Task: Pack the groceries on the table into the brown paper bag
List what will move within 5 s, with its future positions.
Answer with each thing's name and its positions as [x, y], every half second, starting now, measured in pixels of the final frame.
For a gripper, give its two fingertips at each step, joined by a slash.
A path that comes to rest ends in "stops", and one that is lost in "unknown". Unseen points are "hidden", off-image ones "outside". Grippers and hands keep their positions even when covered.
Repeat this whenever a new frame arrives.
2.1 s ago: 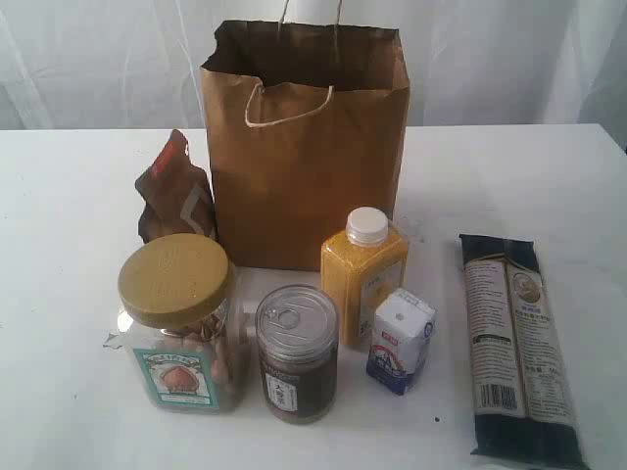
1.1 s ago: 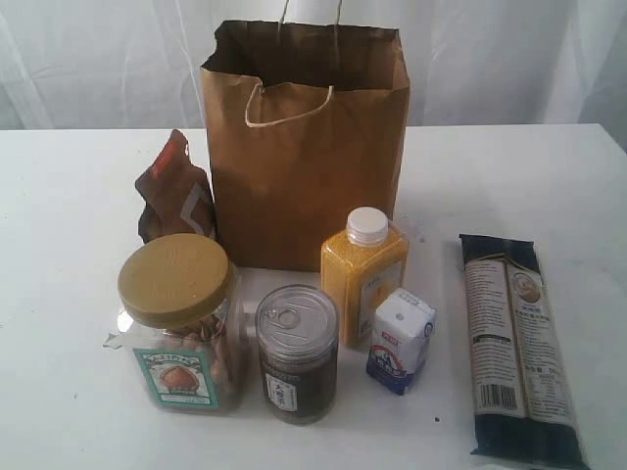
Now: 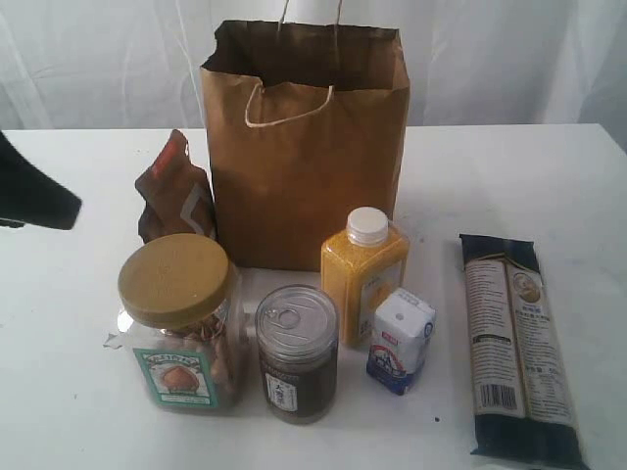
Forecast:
robot's left gripper: [20, 213]/[75, 204] [17, 152]/[99, 124] [8, 90]/[84, 38] outside/[101, 208] [49, 228]/[166, 229] [47, 225]/[163, 230] [63, 210]/[176, 215] [114, 175]/[218, 170] [73, 253]/[186, 257] [126, 252]/[232, 247] [153, 236]/[250, 245]

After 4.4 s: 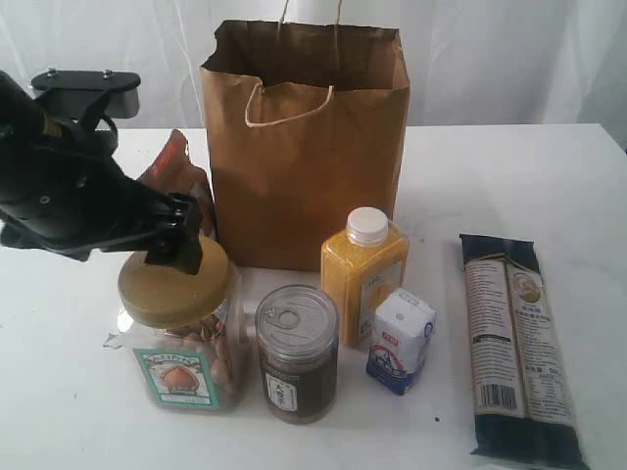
clear nut jar with gold lid: [180, 324] [180, 324] [180, 324] [180, 324] [175, 334] [161, 346] [148, 285] [193, 196] [253, 101] [317, 16] [320, 2]
brown paper bag with handles: [306, 147] [306, 147] [306, 147] [306, 147] [306, 147] [306, 147] [306, 147] [306, 147] [307, 147] [307, 143] [314, 134]
robot's left gripper: [94, 253]/[205, 250] [156, 248]/[254, 253] [129, 238]/[224, 268] [148, 232]/[231, 274] [147, 254]/[225, 302] [133, 268]/[211, 316] [118, 209]/[200, 259] [171, 85]/[262, 120] outside outside outside

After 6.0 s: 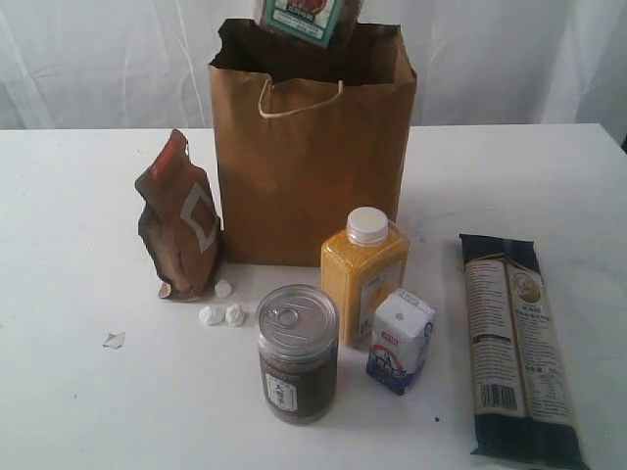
clear nut jar with gold lid: [311, 8] [312, 13] [314, 18] [307, 27] [304, 33] [304, 36] stops

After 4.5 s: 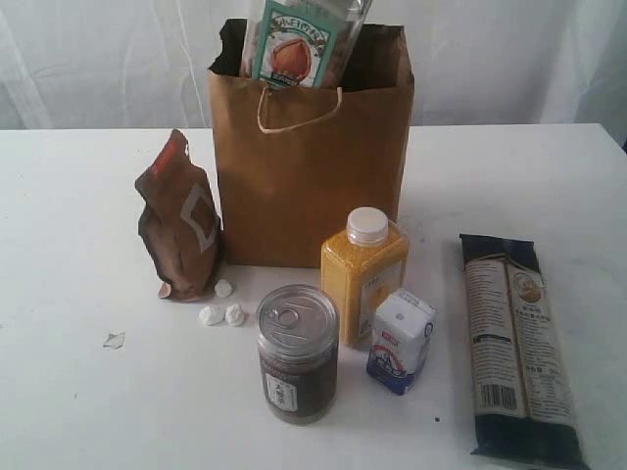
brown paper bag with handles: [312, 144] [312, 144] [311, 149] [311, 150] [328, 153] [392, 155] stops
robot's right gripper: outside outside outside outside outside outside outside outside outside [358, 228]/[360, 223] [255, 402]/[273, 299]

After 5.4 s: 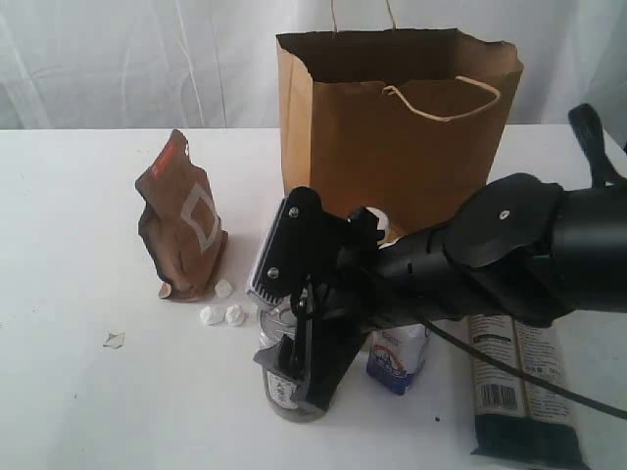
dark can with silver pull-tab lid: [298, 353] [290, 368] [283, 350] [268, 341] [245, 292] [228, 137] hidden hidden [487, 5] [467, 27] [446, 50]
robot's right gripper: [262, 359]/[293, 275] [255, 389]/[288, 318] [244, 358]/[287, 292] [225, 347]/[277, 281] [200, 275]/[264, 208] outside outside outside outside outside [397, 26]/[455, 3]

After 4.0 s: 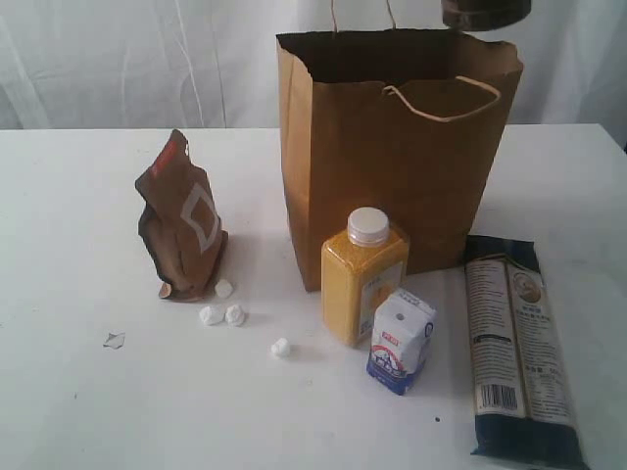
dark can with silver pull-tab lid: [487, 5] [467, 27] [446, 50] [437, 58] [433, 60] hidden hidden hidden hidden hidden hidden
robot's right gripper: outside outside [397, 26]/[455, 3] [394, 34]/[452, 15] [392, 35]/[449, 17] [378, 32]/[457, 13] [372, 38]/[450, 19] [361, 53]/[435, 30] [432, 16]/outside [557, 86]/[609, 60] [567, 14]/[567, 13]

